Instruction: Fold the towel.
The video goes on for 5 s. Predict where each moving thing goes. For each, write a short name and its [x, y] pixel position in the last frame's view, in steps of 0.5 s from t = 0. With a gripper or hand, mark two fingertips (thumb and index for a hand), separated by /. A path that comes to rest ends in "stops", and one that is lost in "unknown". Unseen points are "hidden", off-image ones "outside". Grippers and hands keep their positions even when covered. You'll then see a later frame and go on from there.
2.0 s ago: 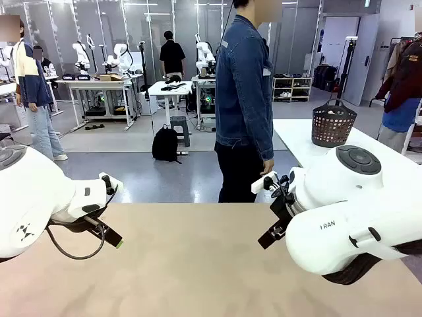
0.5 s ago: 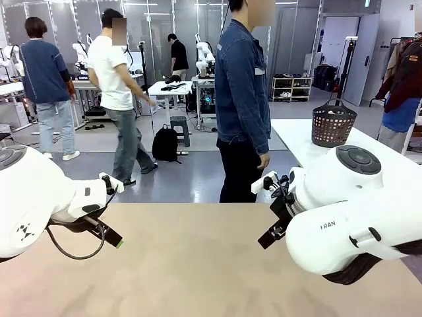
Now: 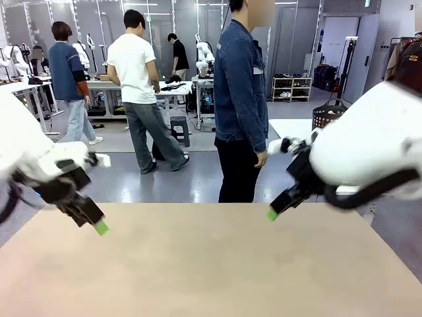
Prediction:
black perforated basket: [333, 125] [333, 125] [333, 125] [333, 125] [325, 128] [306, 134] [288, 141] [288, 168] [315, 193] [321, 197] [321, 197]
pink towel: [332, 127] [332, 127] [332, 127] [332, 127] [324, 130] [306, 137] [288, 144] [286, 166] [313, 194] [321, 186] [243, 137]
hand on the left: [264, 162]/[256, 166] [262, 162]/[253, 166] [271, 155]/[263, 161] [301, 129]/[300, 138] [318, 107]/[324, 119] [291, 115]/[298, 126] [264, 124]/[272, 133] [250, 108]/[255, 110] [306, 166]/[317, 177] [317, 157]/[321, 172] [210, 90]/[206, 99]
hand on the right: outside outside outside outside outside outside [272, 121]/[282, 120] [292, 143]/[300, 141] [319, 163]/[328, 161] [324, 165]/[332, 164] [333, 164]/[332, 165]
robot's left gripper: [105, 234]/[87, 225] outside outside outside outside stops
robot's right gripper: [291, 209]/[270, 220] [362, 181]/[365, 165] outside outside stops

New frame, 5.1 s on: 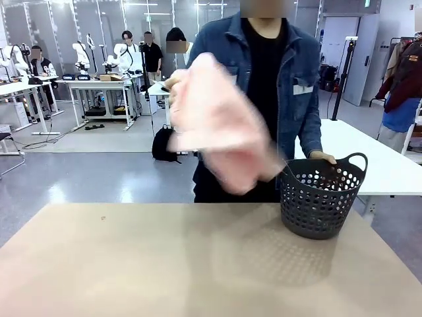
pink towel: [223, 125] [185, 207] [199, 226] [202, 220] [210, 195] [215, 187] [215, 178] [209, 189] [203, 183] [194, 169] [197, 170]
hand on the left: [184, 75]/[178, 83] [170, 172]/[161, 183] [149, 234]/[138, 243] [173, 224]/[165, 231] [216, 133]/[215, 139] [229, 142]/[234, 151] [182, 151]/[185, 167] [144, 151]/[149, 166] [121, 137]/[126, 152] [105, 117]/[113, 131] [111, 118]/[114, 133]
hand on the right: [335, 163]/[332, 165] [301, 153]/[302, 156] [250, 142]/[258, 147] [234, 154]/[239, 162] [228, 144]/[232, 159] [238, 124]/[234, 132] [262, 117]/[254, 128] [263, 146]/[259, 159] [267, 146]/[261, 160] [279, 122]/[266, 133] [282, 122]/[270, 133]

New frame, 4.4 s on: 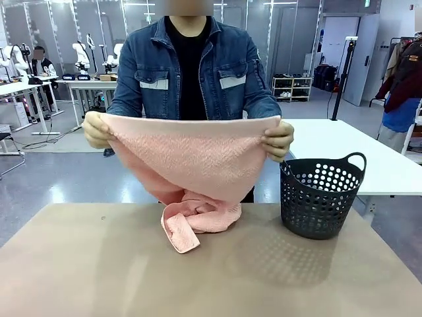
pink towel: [194, 169] [196, 170] [199, 171] [201, 172] [204, 172] [204, 172] [204, 171] stops
hand on the left: [104, 116]/[113, 131] [110, 118]/[114, 132] [116, 119]/[115, 134] [121, 119]/[116, 134] [123, 119]/[116, 133] [124, 119]/[116, 132] [123, 119]/[117, 131] [121, 118]/[115, 130] [118, 117]/[114, 127] stops
hand on the right: [278, 122]/[265, 133] [281, 122]/[269, 133] [284, 121]/[273, 133] [290, 121]/[280, 134] [296, 122]/[286, 135] [299, 122]/[291, 134] [301, 121]/[293, 132] [300, 119]/[294, 130] [301, 118]/[295, 128] [303, 117]/[296, 127] [303, 115]/[296, 125]
robot's left gripper: outside outside outside outside outside outside [39, 97]/[51, 69] [101, 95]/[117, 68] [118, 121]/[132, 99] [126, 130]/[139, 109] [138, 141]/[142, 131]
robot's right gripper: outside outside outside [401, 112]/[412, 125] [395, 120]/[405, 133] [380, 107]/[394, 125] [339, 84]/[361, 107] [297, 75]/[319, 101] [277, 88]/[294, 113] [262, 109]/[270, 132] [261, 126]/[267, 146]

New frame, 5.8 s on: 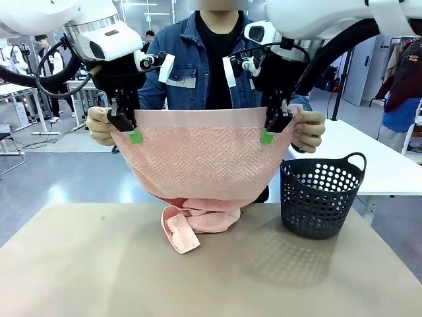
pink towel: [203, 167] [202, 168] [201, 169] [202, 169] [203, 171] [201, 169] [201, 179] [202, 192] [202, 194] [204, 189] [204, 183]
hand on the left: [112, 112]/[115, 125] [115, 126]/[120, 142] [131, 170]/[138, 183] [167, 196]/[171, 206] outside outside outside outside outside outside outside
hand on the right: [300, 112]/[294, 118] [293, 126]/[284, 136] [268, 167]/[259, 179] outside outside outside outside outside outside outside outside

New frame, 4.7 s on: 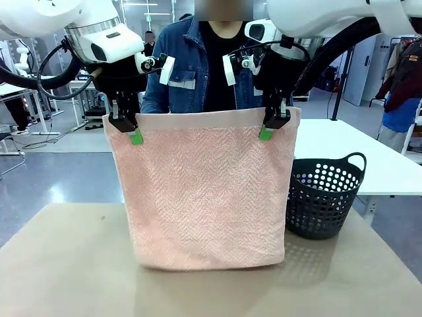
pink towel: [204, 187] [204, 180] [199, 179] [201, 183] [203, 184] [204, 182] [205, 180] [204, 178] [202, 176] [201, 176] [200, 170]
hand on the left: outside outside [111, 99]/[111, 112] [112, 107]/[109, 122] [112, 108]/[111, 123] [113, 106]/[115, 119] [114, 103]/[119, 115] [113, 102]/[120, 112] [110, 98]/[115, 108] [107, 92]/[115, 101] [105, 92]/[112, 102]
hand on the right: outside outside outside [299, 116]/[289, 131] [298, 113]/[289, 128] [297, 110]/[287, 122] [296, 106]/[286, 117] [295, 102]/[284, 112] [297, 102]/[288, 112] [295, 94]/[289, 103] [292, 94]/[286, 103]
robot's left gripper: [139, 143]/[140, 142] [139, 143]/[140, 142] [139, 143]/[140, 142] [139, 143]/[140, 142] [140, 143]/[140, 142] [137, 147]/[141, 136] [130, 125]/[137, 101] [127, 109]/[132, 81] [136, 112]/[141, 87] [145, 118]/[150, 96] [141, 128]/[145, 113]
robot's right gripper: [263, 139]/[263, 139] [263, 139]/[263, 139] [263, 139]/[263, 139] [263, 139]/[263, 139] [263, 139]/[263, 139] [261, 127]/[264, 143] [268, 99]/[271, 122] [269, 85]/[272, 114] [263, 88]/[266, 115] [256, 97]/[260, 121] [257, 124]/[257, 127]

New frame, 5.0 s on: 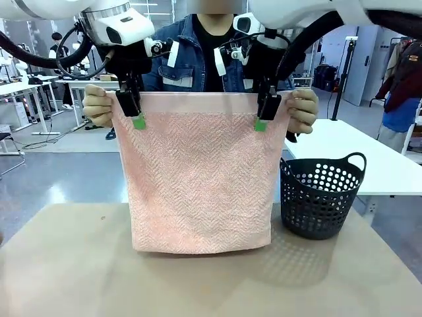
pink towel: [200, 170] [200, 174] [199, 173] [199, 168] [199, 156] [199, 147] [200, 133] [198, 135] [199, 139] stops
hand on the left: [105, 92]/[112, 102] [105, 93]/[112, 102] [114, 126]/[127, 141] [145, 198]/[154, 211] outside outside [117, 90]/[111, 101] [110, 92]/[97, 110] [109, 98]/[121, 110] [111, 101]/[123, 112] [115, 108]/[126, 118]
hand on the right: [292, 94]/[286, 103] [292, 93]/[286, 102] [280, 135]/[271, 149] [260, 196]/[251, 212] [265, 194]/[257, 208] outside [278, 81]/[280, 88] [287, 88]/[295, 102] [290, 98]/[277, 108] [290, 99]/[277, 110] [289, 104]/[276, 116]
robot's left gripper: [141, 128]/[145, 113] [143, 125]/[144, 120] [144, 124]/[144, 123] [145, 125]/[145, 124] [145, 125]/[145, 124] [145, 125]/[145, 124] [145, 125]/[145, 124] [145, 125]/[145, 124] [145, 124]/[146, 123] [145, 127]/[146, 120] [143, 123]/[145, 113]
robot's right gripper: [257, 124]/[257, 127] [256, 121]/[257, 126] [256, 123]/[256, 124] [255, 124]/[255, 125] [255, 123]/[255, 124] [255, 123]/[255, 124] [255, 123]/[255, 124] [255, 123]/[255, 124] [255, 123]/[255, 124] [255, 121]/[255, 126] [258, 106]/[261, 126]

